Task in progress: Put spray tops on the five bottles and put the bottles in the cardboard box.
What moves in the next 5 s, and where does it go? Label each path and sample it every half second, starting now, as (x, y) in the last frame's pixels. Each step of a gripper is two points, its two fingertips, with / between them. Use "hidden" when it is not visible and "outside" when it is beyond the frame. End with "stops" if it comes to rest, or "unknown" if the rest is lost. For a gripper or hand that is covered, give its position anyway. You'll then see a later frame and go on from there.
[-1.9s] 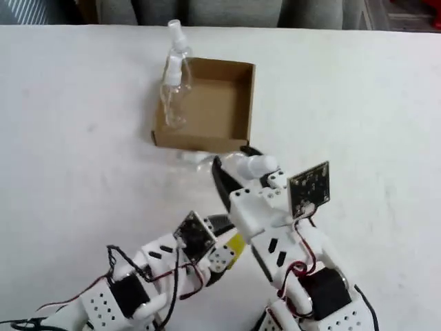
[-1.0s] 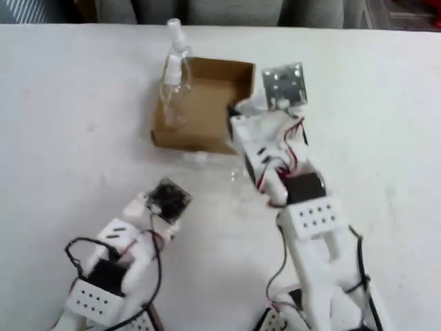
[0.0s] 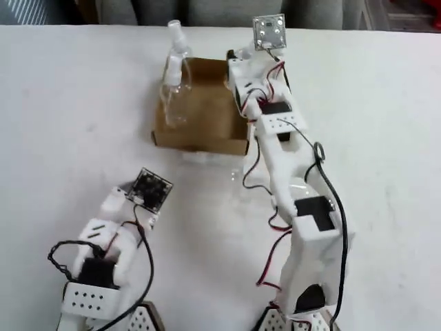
right gripper: (230, 52)/(250, 52) (228, 58)/(249, 57) (228, 63)/(249, 58) (228, 62)/(249, 57) (229, 59)/(250, 55) (229, 58)/(250, 55) (229, 61)/(250, 57) stops

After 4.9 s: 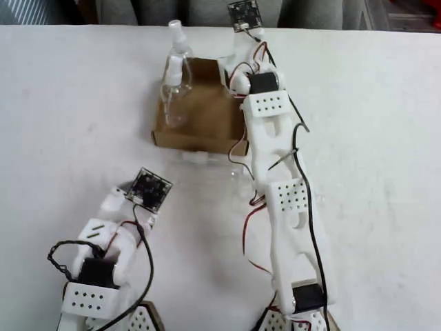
left gripper: (134, 183)/(145, 190) (134, 183)/(145, 190) (134, 183)/(145, 190) (134, 183)/(145, 190) (134, 183)/(145, 190) (134, 183)/(145, 190) (134, 183)/(145, 190) (132, 184)/(143, 191) (129, 185)/(140, 192) (128, 190)/(139, 195) (128, 191)/(139, 196)
right gripper: (227, 62)/(253, 57) (226, 59)/(264, 51) (227, 54)/(275, 44) (233, 40)/(285, 29) (281, 47)/(333, 42) (310, 92)/(357, 96) (321, 159)/(361, 167) (317, 191)/(354, 194) (299, 200)/(336, 190) (281, 178)/(317, 169) (254, 173)/(287, 161)

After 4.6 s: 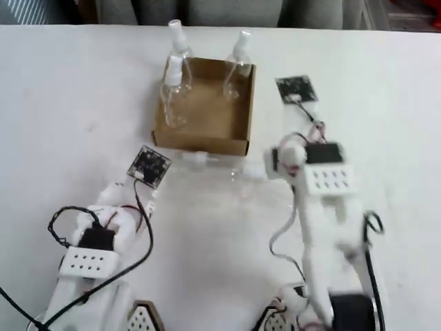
white spray top: (203, 159) (203, 159) (203, 159) (203, 159) (203, 159) hidden hidden hidden hidden (217, 161) (217, 161)
right gripper: (277, 172)/(314, 164) (248, 174)/(280, 160) (220, 175)/(247, 156) (203, 176)/(225, 153) (203, 177)/(220, 152) (203, 174)/(220, 151) (197, 175)/(213, 152) (200, 173)/(218, 152) (223, 164)/(248, 147) (240, 160)/(268, 145) (219, 175)/(235, 151)

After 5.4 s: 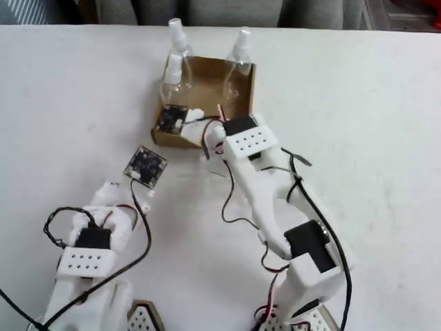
white spray top: (217, 161) (217, 161) (217, 161) (217, 161) hidden hidden hidden hidden hidden (256, 168) hidden
clear empty bottle: (205, 188) (205, 188) (205, 188) (205, 188) (205, 190) (205, 193) (205, 197) (205, 199) stops
left gripper: (123, 190)/(134, 196) (120, 190)/(131, 196) (115, 193)/(126, 199) (100, 196)/(111, 200) stops
right gripper: (223, 175)/(231, 150) (221, 175)/(231, 150) (216, 168)/(232, 145) (219, 176)/(228, 150) (219, 176)/(225, 149) (217, 179)/(222, 151) (215, 183)/(219, 154) (217, 182)/(220, 154) (218, 181)/(220, 165) (249, 167)/(256, 159) (336, 171)/(344, 167)

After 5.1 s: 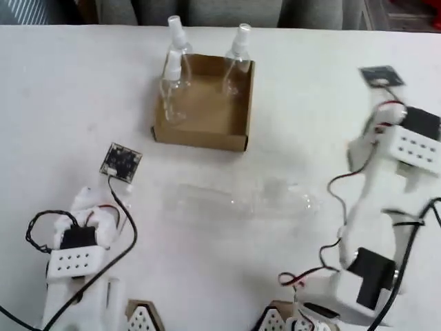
white spray top: hidden hidden hidden (393, 221) hidden hidden hidden hidden hidden (161, 205) (161, 207)
white spray top: (284, 188) (289, 188) (295, 188) (295, 188) (295, 188) (295, 188) hidden hidden (295, 188) (295, 188) hidden
left gripper: (100, 196)/(111, 200) (100, 196)/(111, 200) (100, 196)/(111, 200) (124, 190)/(135, 194) (101, 200)/(112, 203) (83, 203)/(94, 204) (78, 204)/(89, 204) (72, 205)/(83, 205) (73, 205)/(84, 205) (82, 205)/(98, 206) (107, 204)/(135, 208)
right gripper: (356, 172)/(364, 170) (378, 189)/(386, 187) (400, 205)/(408, 204) (429, 231)/(438, 231) (385, 212)/(399, 214) (376, 207)/(386, 210) (326, 193)/(334, 194) (242, 178)/(250, 175) (172, 189)/(180, 184) (189, 181)/(203, 175) (243, 162)/(264, 157)

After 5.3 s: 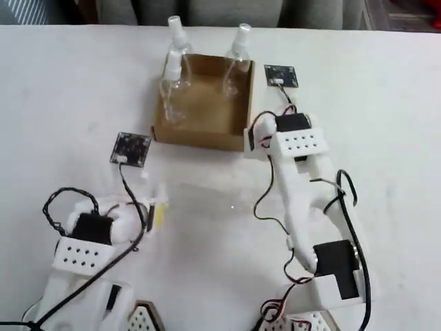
white spray top: hidden hidden hidden hidden (295, 188) (295, 188) (295, 188) (294, 182) (292, 173) (284, 158) (273, 147)
clear empty bottle: (280, 205) (280, 205) (280, 205) (280, 205) (280, 205) (280, 205) (280, 205) (276, 203) (271, 194) (268, 189) (269, 190)
left gripper: (126, 203)/(162, 210) (132, 199)/(173, 202) (145, 197)/(176, 199) (151, 197)/(176, 199) (157, 195)/(172, 197) (143, 190)/(154, 191) (132, 188)/(143, 188) stops
right gripper: (256, 161)/(277, 159) (255, 161)/(276, 159) (255, 161)/(276, 159) (256, 161)/(277, 159) (261, 161)/(283, 159) (282, 177)/(304, 177) (306, 201)/(328, 205) (308, 203)/(328, 208) (306, 187)/(325, 192) (293, 162)/(312, 166) (273, 143)/(292, 145)

